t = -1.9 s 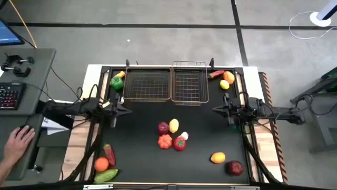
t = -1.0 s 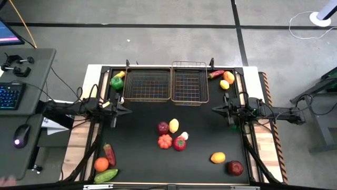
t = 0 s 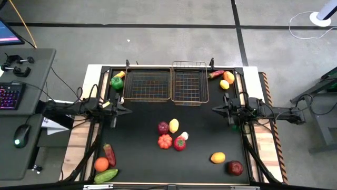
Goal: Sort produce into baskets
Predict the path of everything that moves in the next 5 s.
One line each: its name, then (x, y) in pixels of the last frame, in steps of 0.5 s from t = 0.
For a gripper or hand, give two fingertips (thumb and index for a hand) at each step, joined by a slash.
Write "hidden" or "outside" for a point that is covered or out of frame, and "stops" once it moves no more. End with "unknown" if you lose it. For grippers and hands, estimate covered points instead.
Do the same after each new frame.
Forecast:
robot's left gripper: (132, 112)/(132, 112) (132, 112)/(132, 112) (132, 112)/(132, 112) (132, 112)/(132, 112) (132, 112)/(132, 112) (132, 112)/(132, 112) (130, 110)/(130, 110) (108, 91)/(108, 91) (134, 92)/(131, 101) (166, 114)/(165, 126) (168, 127)/(164, 138)

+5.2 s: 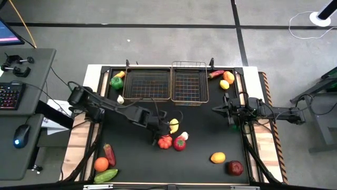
dark red apple: hidden hidden (163, 128) (163, 128) (163, 129) (164, 130) (166, 120) (175, 87) (184, 81) (185, 84) (188, 95)
robot's left gripper: (167, 126)/(163, 137) (167, 120)/(163, 132) (166, 118)/(163, 131) (166, 120)/(163, 132) (167, 122)/(163, 135) (165, 124)/(162, 136) (165, 118)/(163, 128) (176, 75)/(180, 87) (183, 76)/(188, 87) (184, 75)/(188, 88) (171, 76)/(177, 90)

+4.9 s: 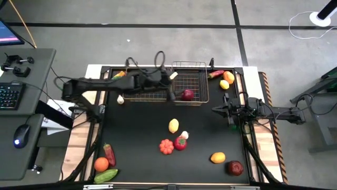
dark red apple: (235, 168) (235, 168) (235, 168) (235, 168) (235, 168) (235, 168) (235, 168) (235, 168) (236, 169) (238, 168) (211, 123)
robot's left gripper: (177, 75)/(183, 89) (147, 81)/(151, 94) (146, 99)/(148, 109) (141, 89)/(140, 98) (140, 90)/(140, 100) (140, 91)/(140, 101) (140, 91)/(140, 101) (140, 91)/(140, 101) (139, 91)/(140, 101) (139, 91)/(140, 101) (138, 84)/(141, 94)
robot's right gripper: (212, 110)/(212, 110) (214, 100)/(214, 100) (221, 83)/(221, 83) (190, 86)/(190, 85) (220, 130)/(224, 121) (240, 160)/(247, 149) (236, 175)/(247, 166) (233, 174)/(244, 166) (233, 175)/(243, 166) (235, 174)/(242, 164) (207, 132)/(214, 123)

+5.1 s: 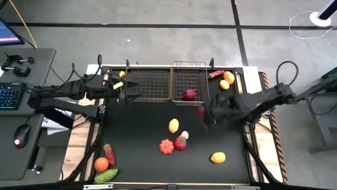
dark red apple: (204, 111) hidden (189, 74) (185, 80) (194, 81) stops
red chili pepper: (216, 74) hidden hidden hidden (216, 74) (216, 74) (216, 74) (216, 74) (216, 74) (216, 77) (218, 59)
hand on the right: outside outside outside outside outside (220, 185)/(230, 180) (218, 180)/(228, 177) (218, 179)/(229, 177) (219, 178)/(230, 177) (220, 187)/(230, 182) outside
robot's left gripper: (138, 83)/(142, 93) (146, 81)/(150, 89) (153, 76)/(158, 83) (152, 64)/(156, 67) (149, 49)/(150, 52) (151, 49)/(154, 54) (150, 47)/(154, 53) (150, 49)/(155, 54) (151, 50)/(155, 55) (153, 52)/(157, 58) (153, 45)/(153, 52)
robot's right gripper: (200, 117)/(208, 109) (192, 80)/(202, 73) (188, 83)/(196, 74) (183, 80)/(191, 71) (207, 60)/(221, 58) (212, 68)/(223, 73) (212, 68)/(220, 77) (214, 72)/(219, 80) (215, 72)/(220, 80) (214, 76)/(216, 78) (217, 56)/(219, 58)

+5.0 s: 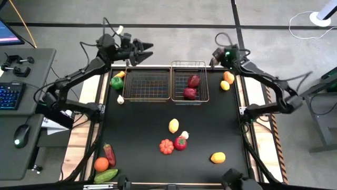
red chili pepper: (218, 59) (193, 63) (167, 67) (155, 83) (155, 97) stops
robot's left gripper: (153, 45)/(153, 52) (151, 37)/(151, 44) (150, 35)/(151, 41) (150, 36)/(150, 40) (149, 67)/(148, 72) (121, 107)/(127, 118) (113, 130)/(115, 144) (116, 140)/(106, 153) (115, 138)/(103, 148) stops
robot's right gripper: (217, 56)/(219, 58) (187, 58)/(188, 58) (166, 70)/(167, 69) (154, 77)/(156, 72) (164, 59)/(168, 53) (161, 61)/(167, 54) (184, 80)/(189, 70) (193, 92)/(198, 83) (194, 107)/(200, 100) stops

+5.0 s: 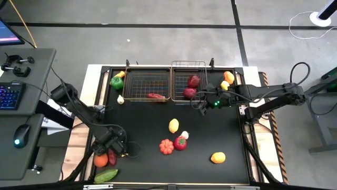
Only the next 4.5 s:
red chili pepper: (112, 155) (113, 156) (114, 155) (135, 144) (135, 144) (135, 144) (136, 144) (136, 145) (139, 142) (139, 140)
robot's left gripper: (117, 139)/(106, 149) (120, 140)/(109, 149) (121, 140)/(115, 145) (128, 130)/(128, 131) (131, 117)/(131, 117) (132, 128)/(132, 129) (139, 137)/(132, 145) (138, 138)/(130, 147) (140, 137)/(137, 143) (146, 99)/(146, 101)
robot's right gripper: (193, 105)/(200, 99) (193, 105)/(200, 99) (194, 105)/(201, 98) (193, 103)/(200, 96) (192, 101)/(199, 95) (192, 101)/(199, 94) (192, 101)/(199, 94) (192, 101)/(199, 94) (192, 101)/(199, 94) (192, 99)/(198, 90)

